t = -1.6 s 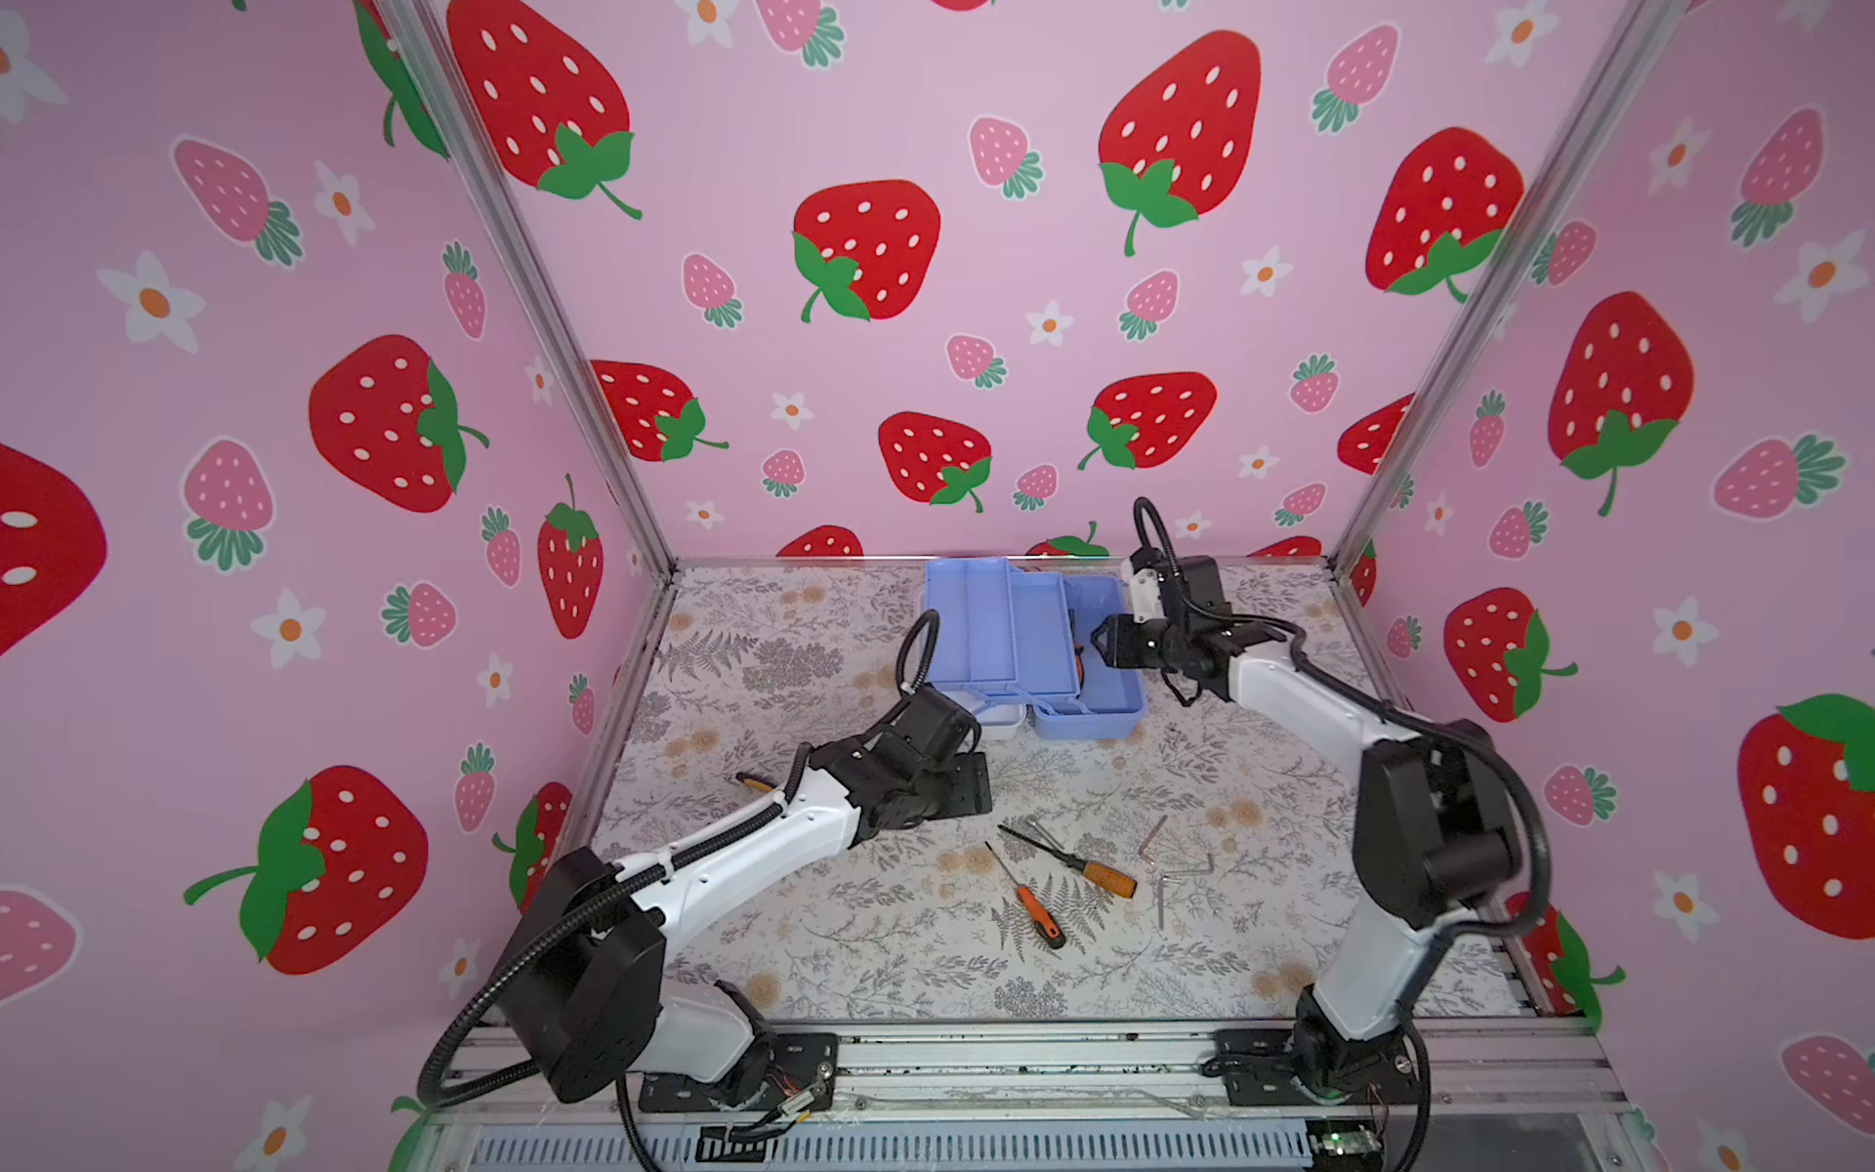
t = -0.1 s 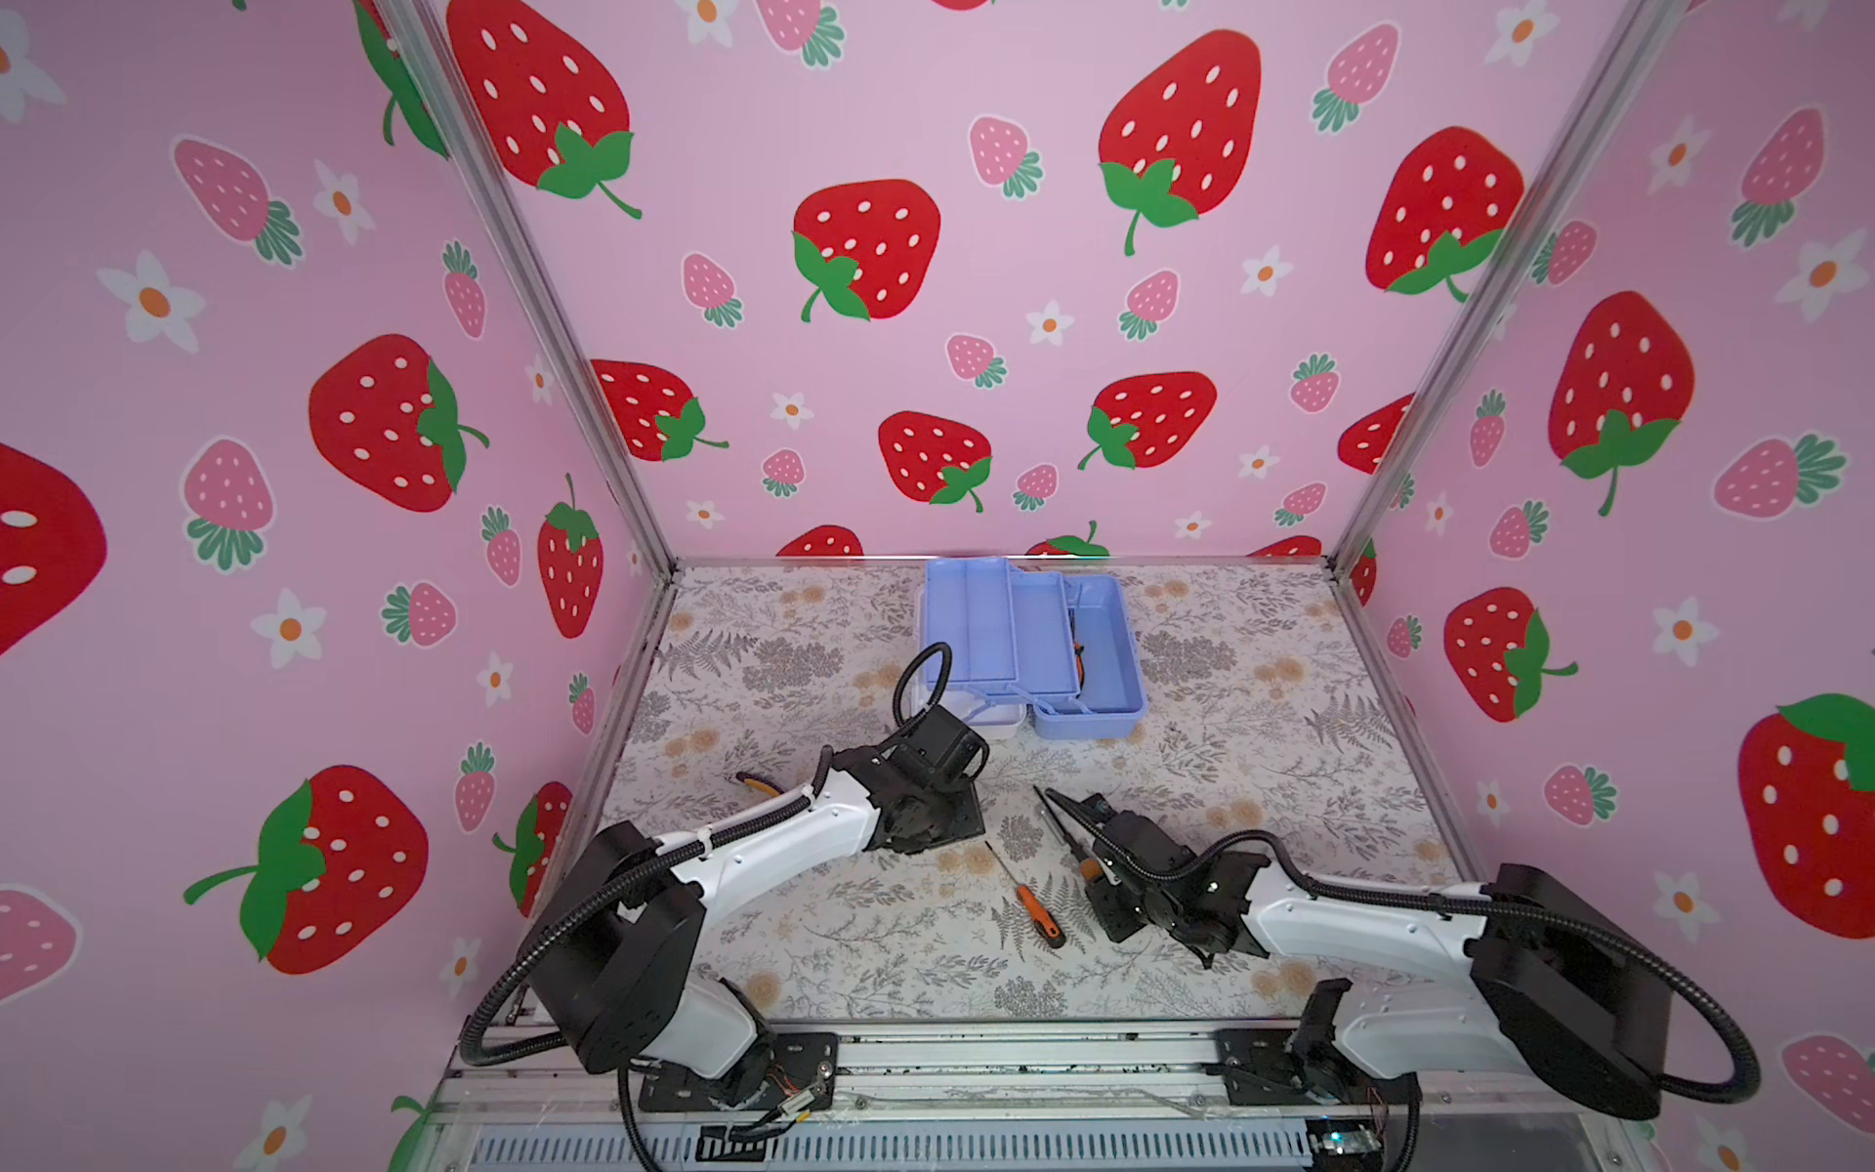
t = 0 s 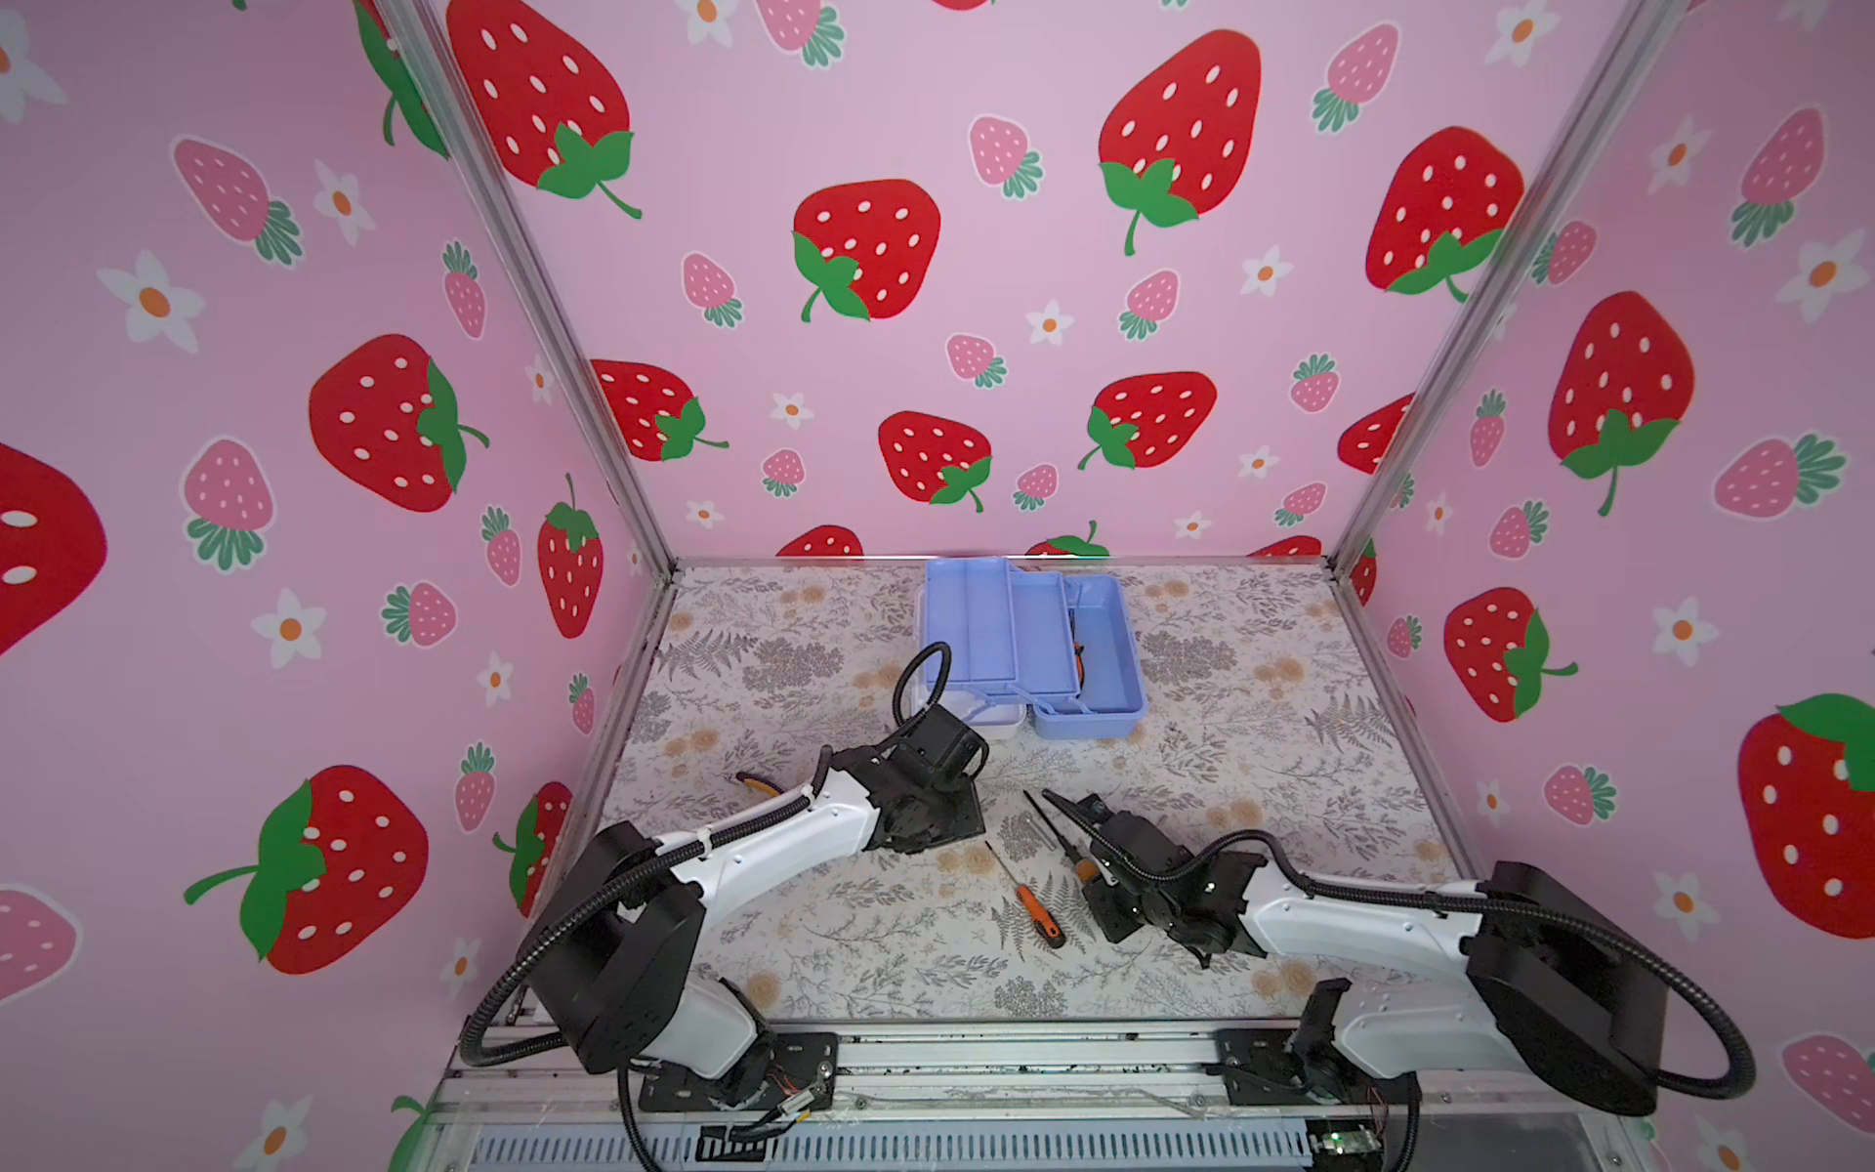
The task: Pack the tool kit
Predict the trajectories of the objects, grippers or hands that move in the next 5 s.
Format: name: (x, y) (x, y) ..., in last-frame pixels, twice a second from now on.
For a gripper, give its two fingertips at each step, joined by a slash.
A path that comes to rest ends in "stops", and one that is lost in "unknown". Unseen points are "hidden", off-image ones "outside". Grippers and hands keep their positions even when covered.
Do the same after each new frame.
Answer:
screwdriver with plain orange handle: (1072, 853) (1077, 778) (1082, 703) hidden hidden hidden (1075, 650) (1075, 650) (1075, 650) (1075, 650) hidden
orange and black screwdriver: (1028, 897) (1025, 900) (1021, 904) (1019, 905) (1019, 905) (1019, 905) (1019, 905) (1019, 905) (1009, 905) (994, 887) (1020, 775)
small metal bolt: (1017, 847) (1013, 861) (1009, 875) (1008, 882) (1008, 882) (1008, 882) (1008, 882) (1008, 882) hidden hidden (1005, 885)
robot's left gripper: (939, 827)/(977, 816) (947, 828)/(985, 818) (939, 838)/(975, 826) (929, 827)/(963, 813) (913, 828)/(946, 812) (911, 836)/(944, 820) (906, 842)/(940, 827) (908, 816)/(942, 802) (906, 820)/(940, 804) (909, 824)/(942, 808) (884, 788)/(916, 770)
robot's right gripper: (1087, 895)/(1102, 886) (1080, 880)/(1095, 871) (1099, 751)/(1115, 749) (1046, 664)/(1058, 667) (1018, 658)/(1031, 664) (1018, 658)/(1036, 664) (1061, 750)/(1087, 738) (1040, 903)/(1066, 876) (1034, 940)/(1045, 924) (1016, 940)/(1026, 926) (1044, 804)/(1056, 796)

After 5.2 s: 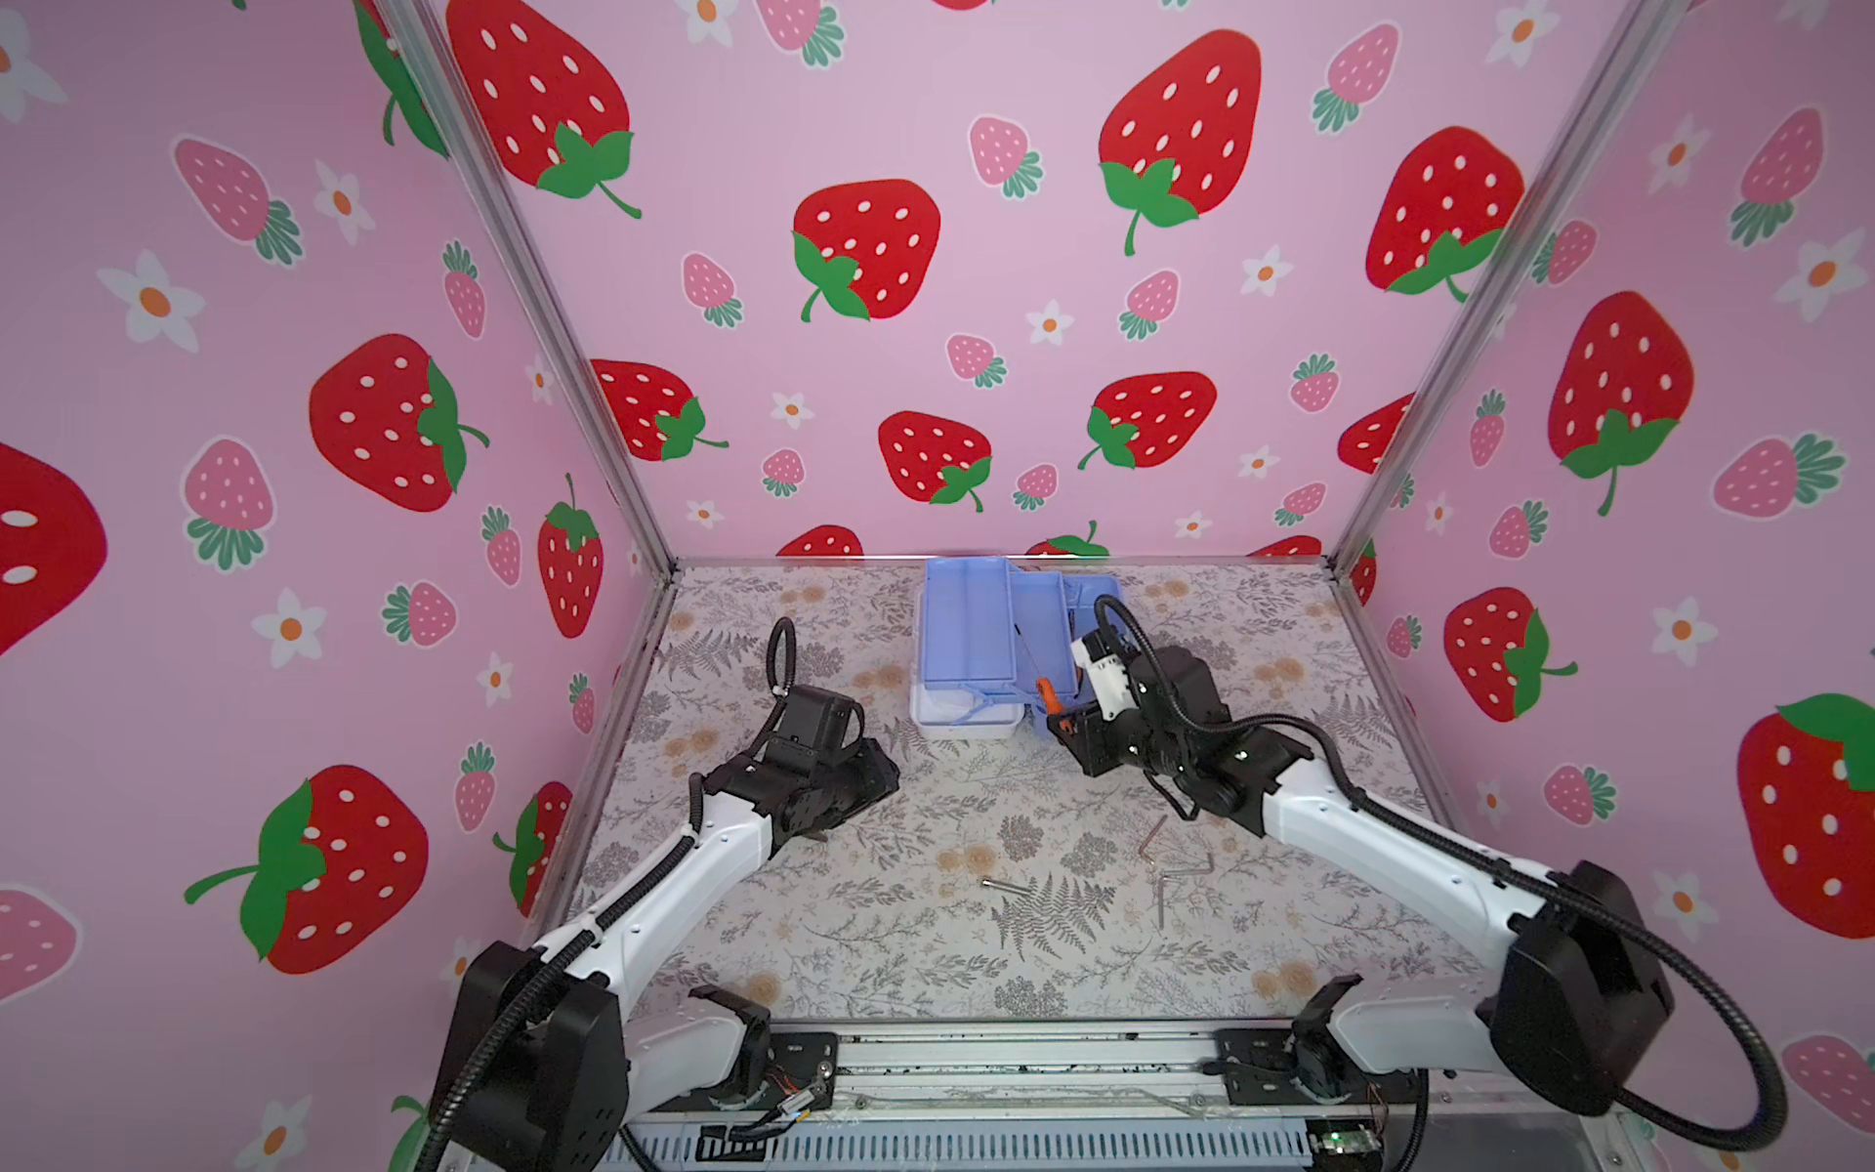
orange and black screwdriver: (1046, 691) (1040, 648) stops
small metal bolt: (1005, 885) (1005, 894) (1005, 894) (1005, 894) (1005, 894) (1005, 894) (1005, 894) hidden hidden (1011, 850) (1011, 835)
robot's left gripper: (864, 789)/(896, 770) (852, 817)/(885, 797) (849, 827)/(881, 807) (862, 837)/(897, 820) (902, 862)/(939, 852) (937, 884)/(974, 878) (926, 888)/(964, 879) (900, 905)/(937, 893) (909, 891)/(954, 871) (952, 872)/(986, 855) (969, 841)/(1003, 822)
robot's right gripper: (1052, 725)/(1065, 721) (1041, 674)/(1053, 677) (1020, 660)/(1035, 666) (1030, 640)/(1051, 643) (1045, 816)/(1069, 802) (1058, 885)/(1083, 866) (1040, 915)/(1065, 892) (1000, 901)/(1009, 892) (995, 899)/(998, 896) (994, 867)/(996, 865) (1019, 842)/(1022, 841)

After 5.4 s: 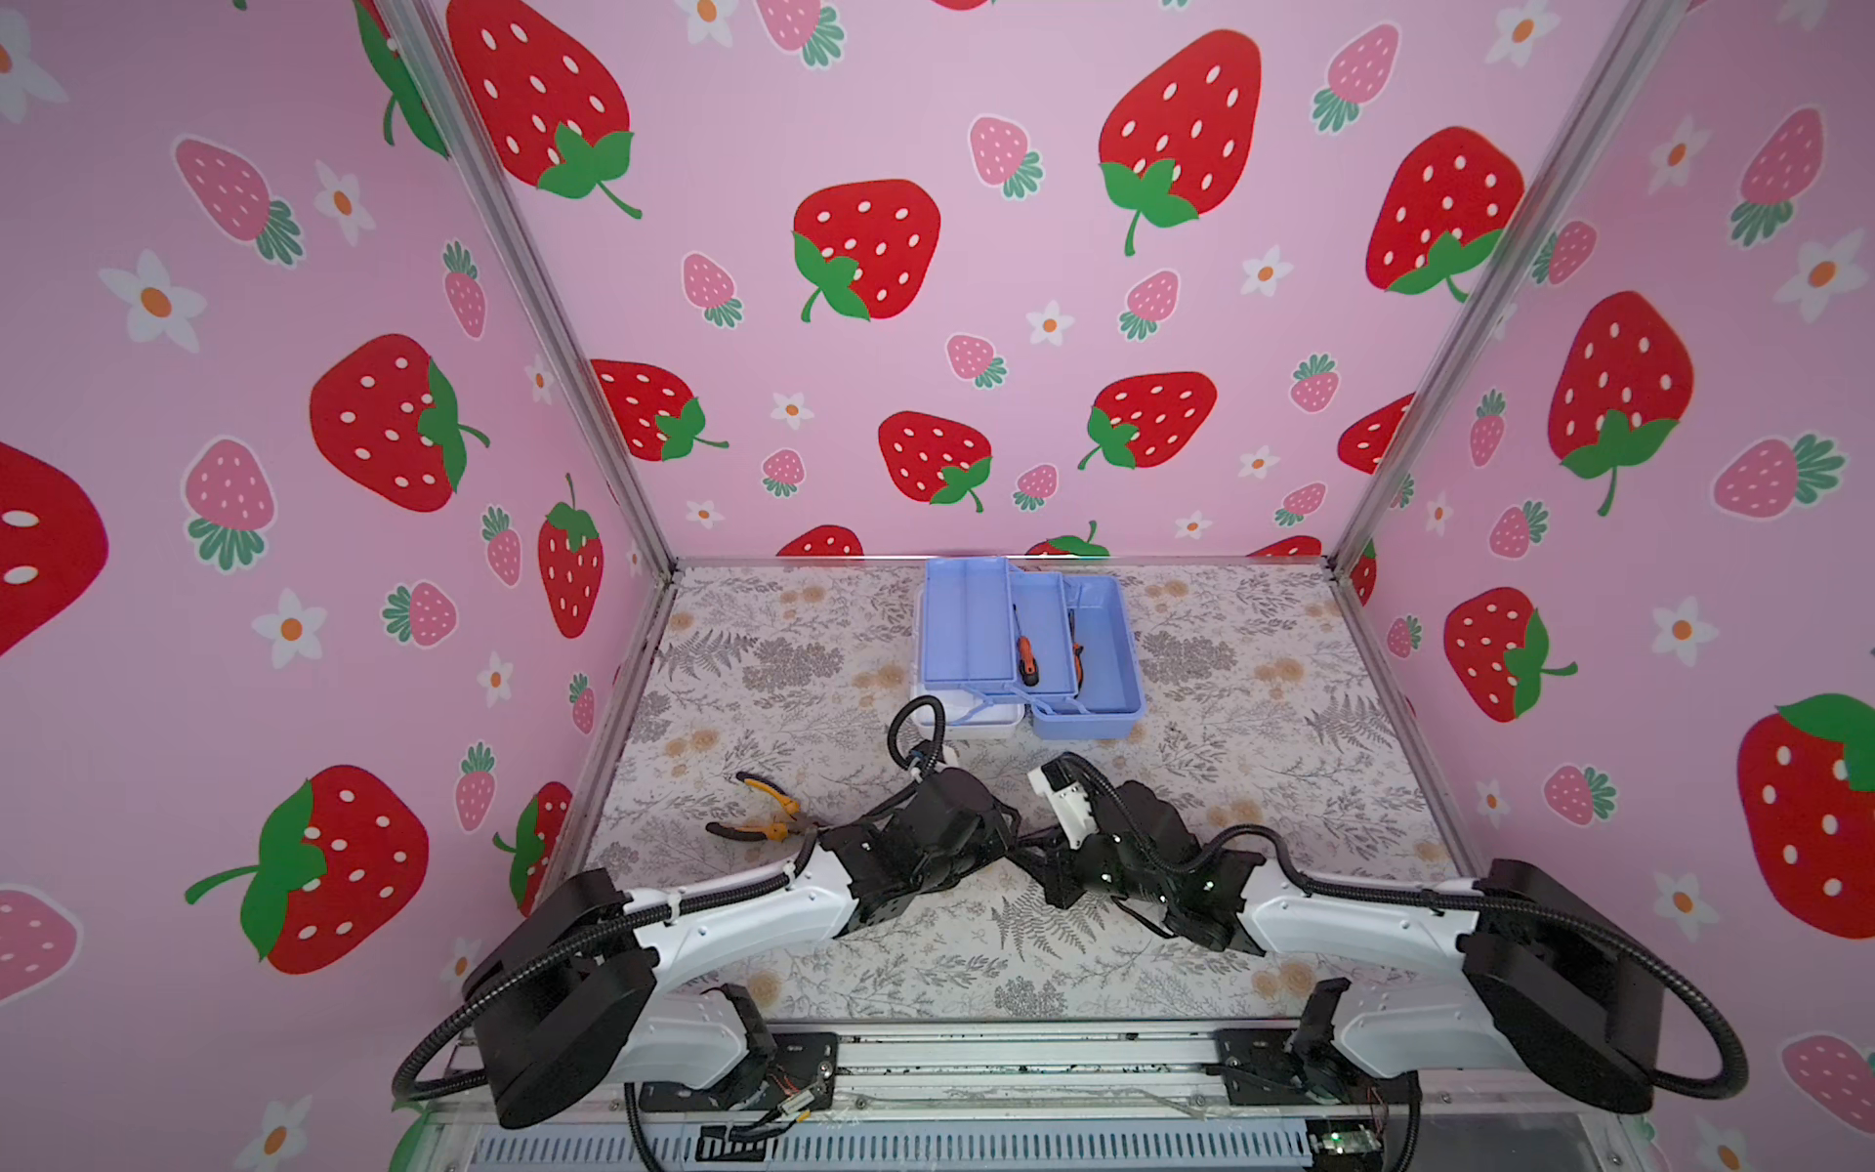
robot's left gripper: (992, 828)/(1016, 815) (1018, 778)/(1021, 776) (1000, 610)/(1005, 609) (996, 612)/(1000, 612) (988, 629)/(1005, 629) (969, 608)/(998, 605) (804, 717)/(845, 698) (744, 899)/(790, 854) (765, 867)/(799, 830) (760, 846)/(783, 822) (767, 830)/(776, 821)
robot's right gripper: (1007, 852)/(1010, 850) (1012, 826)/(1015, 824) (1062, 826)/(1087, 816) (1078, 839)/(1104, 832) (1084, 834)/(1109, 829) (1087, 829)/(1102, 824) (1061, 865)/(1085, 851) (1057, 870)/(1096, 853) (1063, 872)/(1100, 857) stops

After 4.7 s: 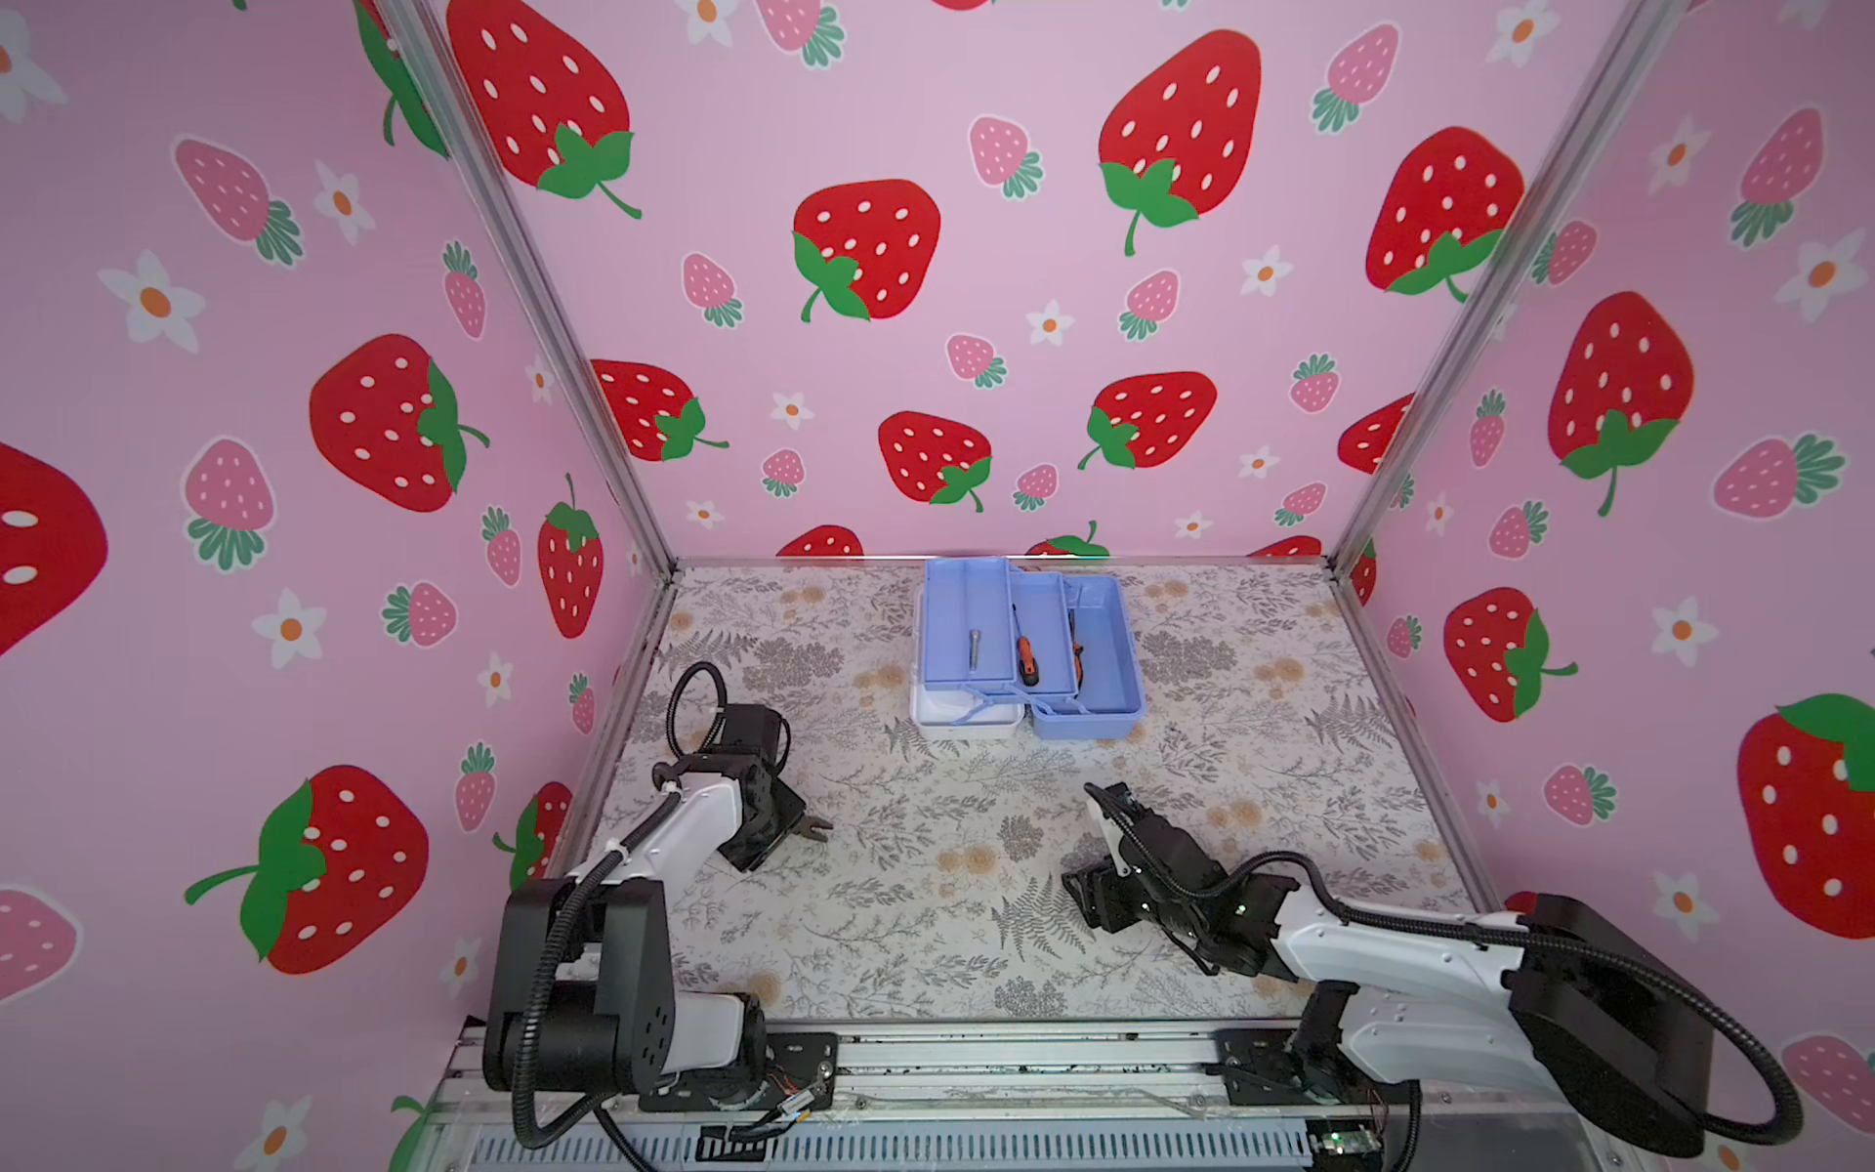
yellow and black pliers: (770, 815) (773, 815) (837, 793) (940, 761) (1017, 788) (1049, 829) (1063, 882) stops
robot's left gripper: (757, 850)/(781, 826) (765, 838)/(785, 817) (786, 833)/(796, 824) (915, 768)/(928, 767) (973, 774)/(986, 781) (1012, 795)/(1022, 806) (1035, 855)/(1043, 866) (1036, 848)/(1064, 879) (1010, 871)/(1010, 871) (1020, 918)/(1020, 919) (1026, 883)/(1027, 883)
robot's right gripper: (1065, 878)/(1105, 865) (1066, 880)/(1107, 866) (1066, 879)/(1108, 865) (1037, 827)/(1072, 803) (1070, 775)/(1098, 753) (1130, 794)/(1163, 780) (1162, 780)/(1196, 774) (1143, 791)/(1177, 787) (1124, 784)/(1124, 784) (1080, 812)/(1080, 812) (1080, 824)/(1080, 824)

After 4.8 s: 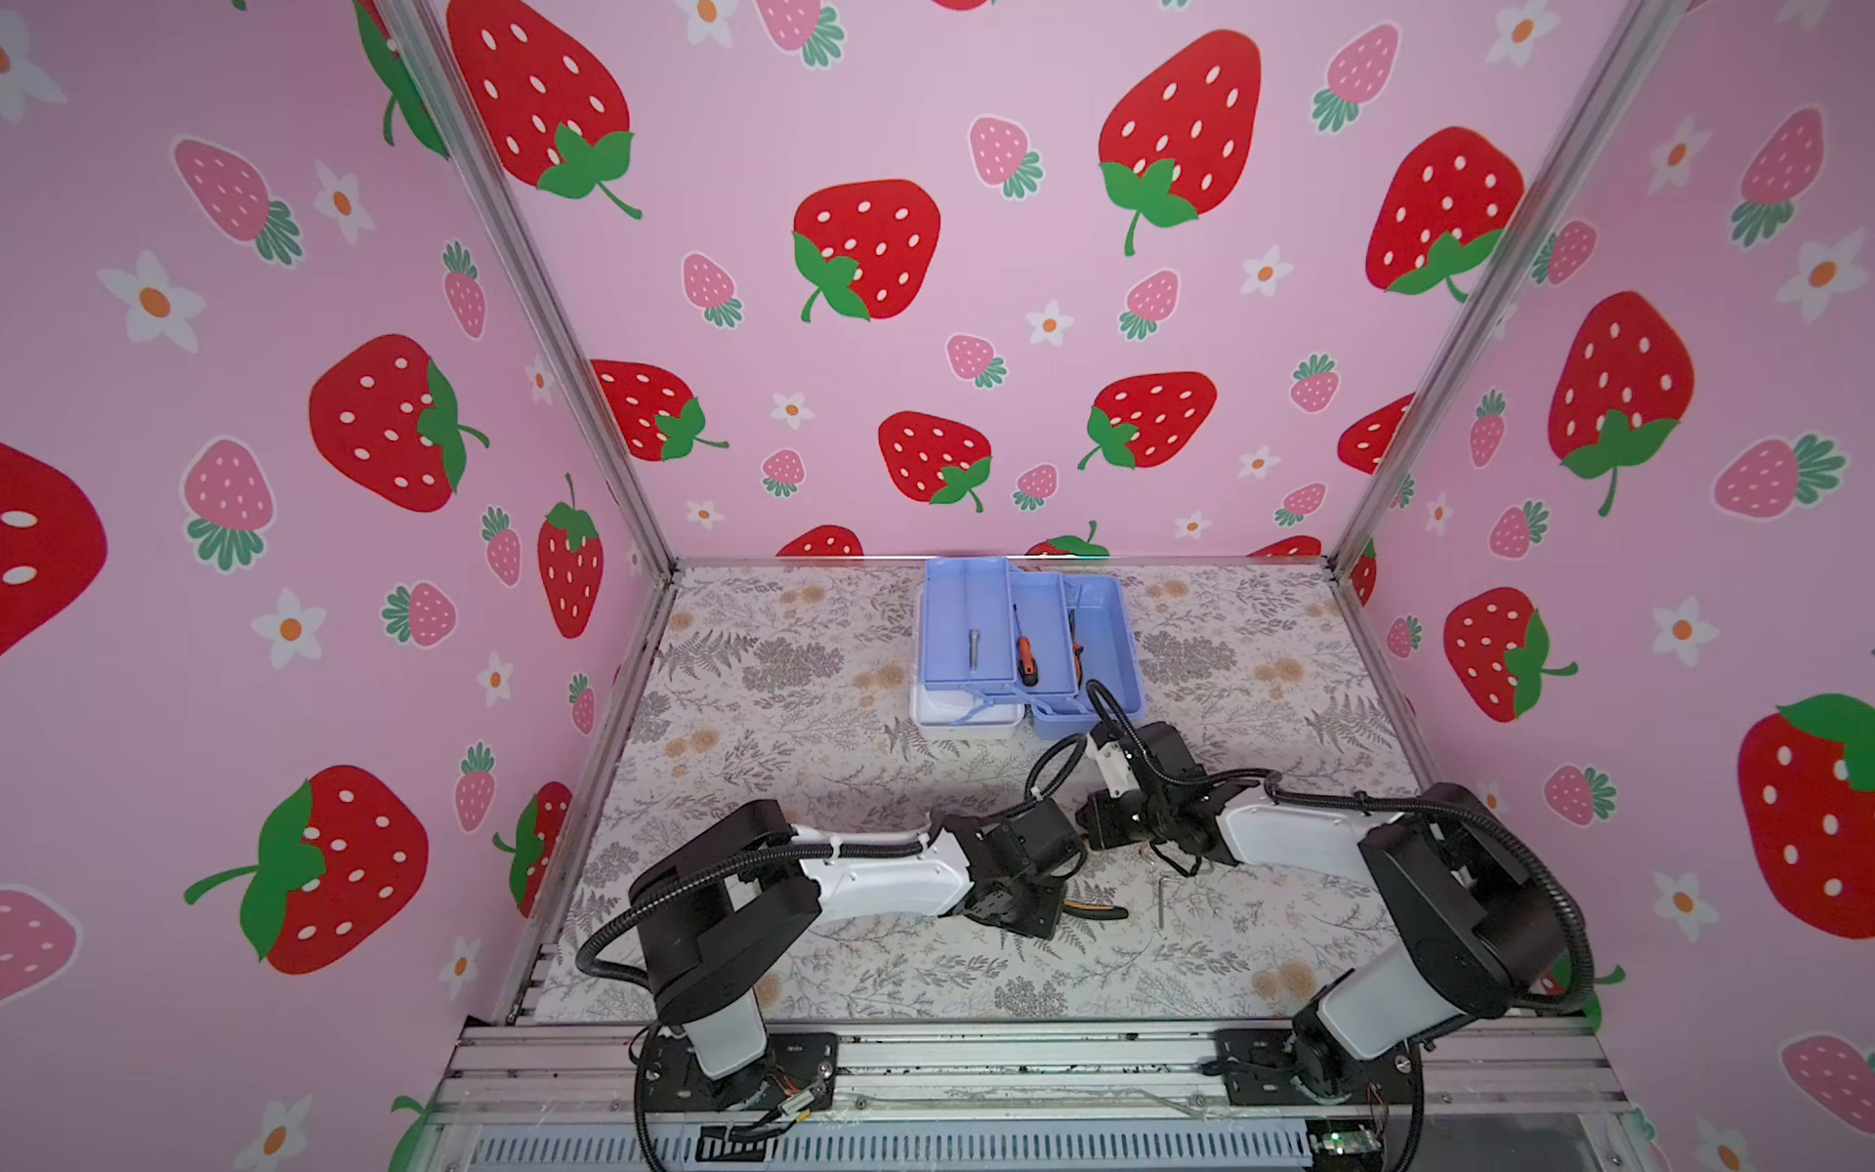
yellow and black pliers: (1063, 885) (1055, 876) (1047, 866) (1046, 864) (1052, 851) (1078, 744) (1112, 672) stops
robot's left gripper: (1038, 913)/(1038, 913) (1017, 837)/(1018, 837) (1004, 819)/(1004, 819) (906, 787)/(908, 786) (724, 814)/(731, 810) (732, 823)/(741, 819) (794, 818)/(802, 815) (806, 826)/(813, 822) (812, 828)/(819, 823) (818, 830)/(825, 826) (852, 822)/(856, 821)
robot's right gripper: (1079, 819)/(1079, 819) (1096, 847)/(1097, 847) (1077, 849)/(1108, 842) (1052, 872)/(1076, 863) (1063, 864)/(1071, 862) (1078, 741)/(1086, 739) (1127, 680)/(1135, 679) (1116, 664)/(1123, 664) (1103, 666)/(1115, 666) (1108, 647)/(1128, 648) (1165, 700)/(1187, 702)

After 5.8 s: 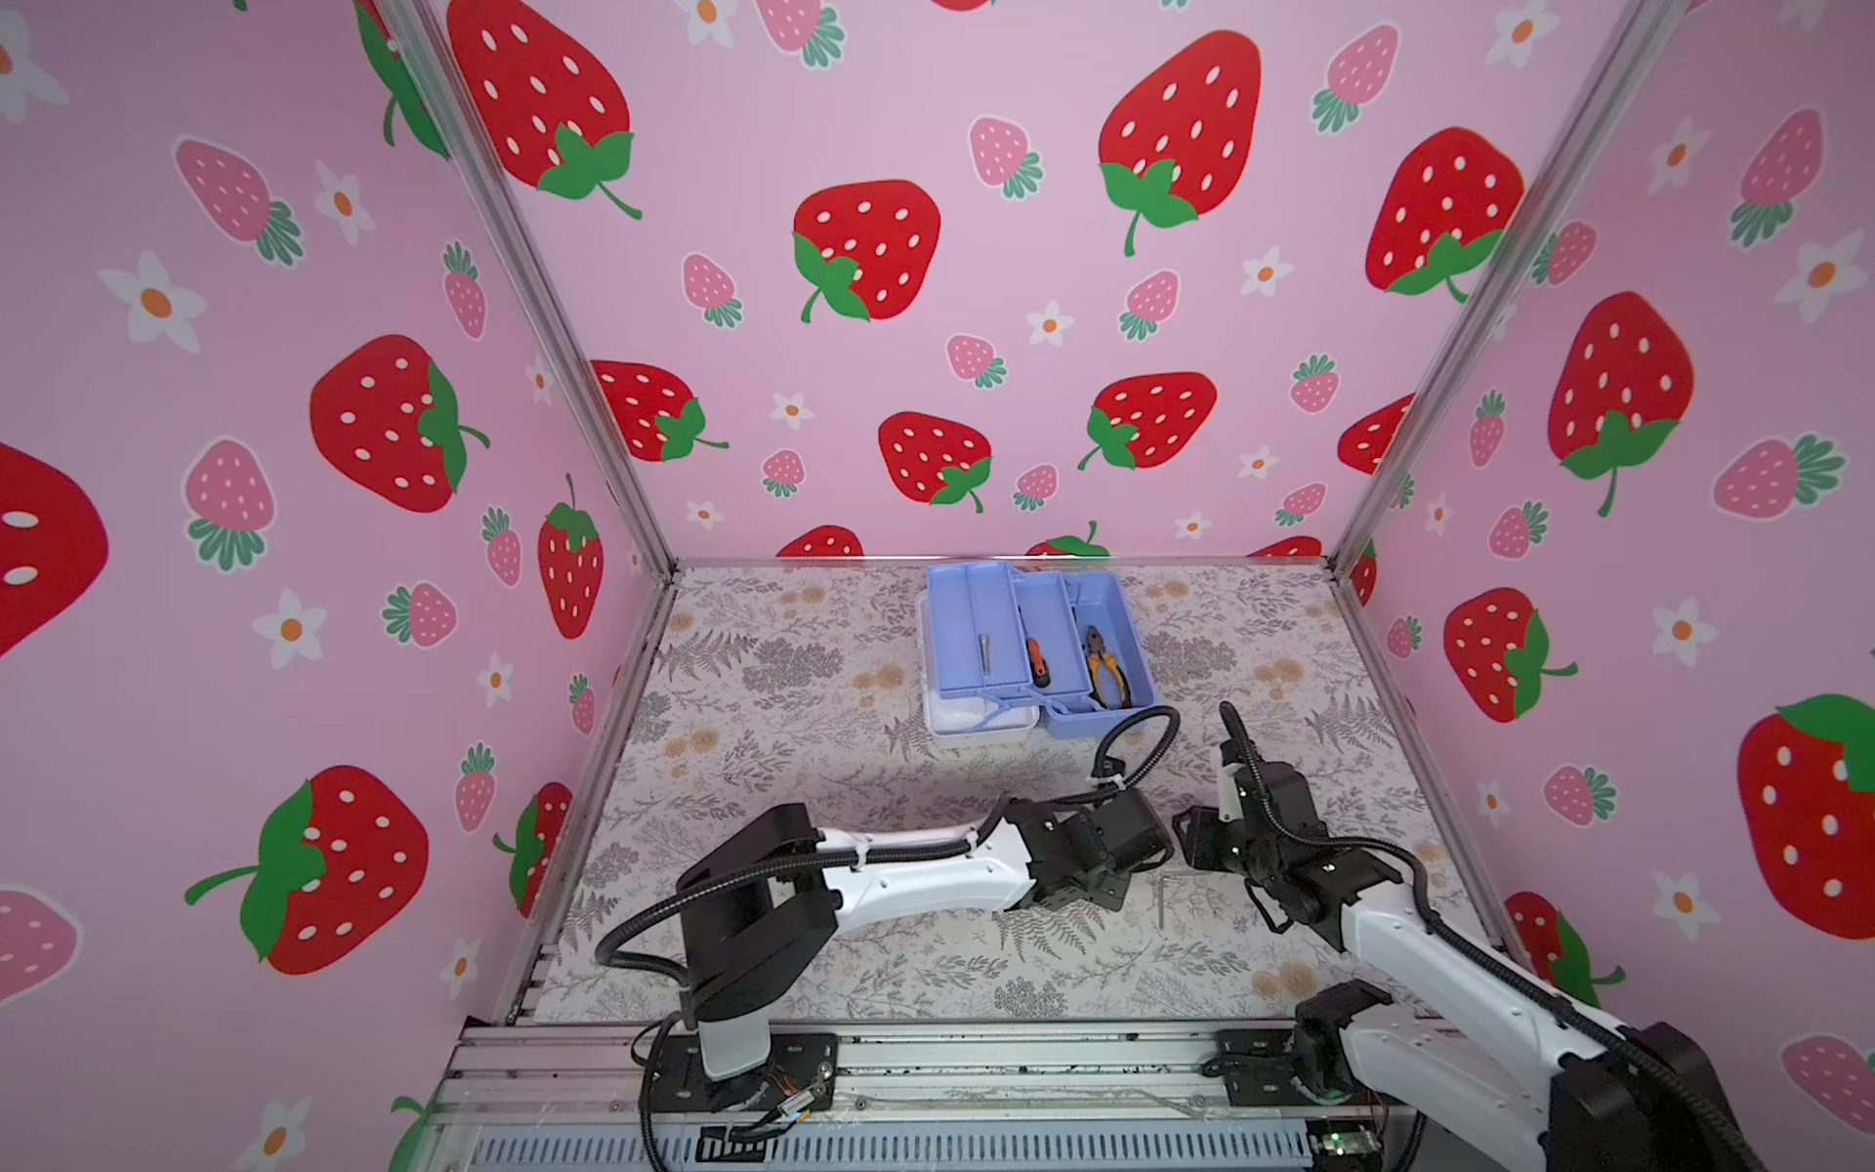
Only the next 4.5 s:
robot's left gripper: (1089, 854)/(1102, 859) (1145, 870)/(1173, 882) (1150, 827)/(1174, 838) (1160, 836)/(1162, 837) (1152, 831)/(1166, 838) (1149, 829)/(1158, 834) (1094, 814)/(1098, 816) (1079, 810)/(1080, 811) (1041, 722)/(1042, 722) (1003, 671)/(1004, 671)

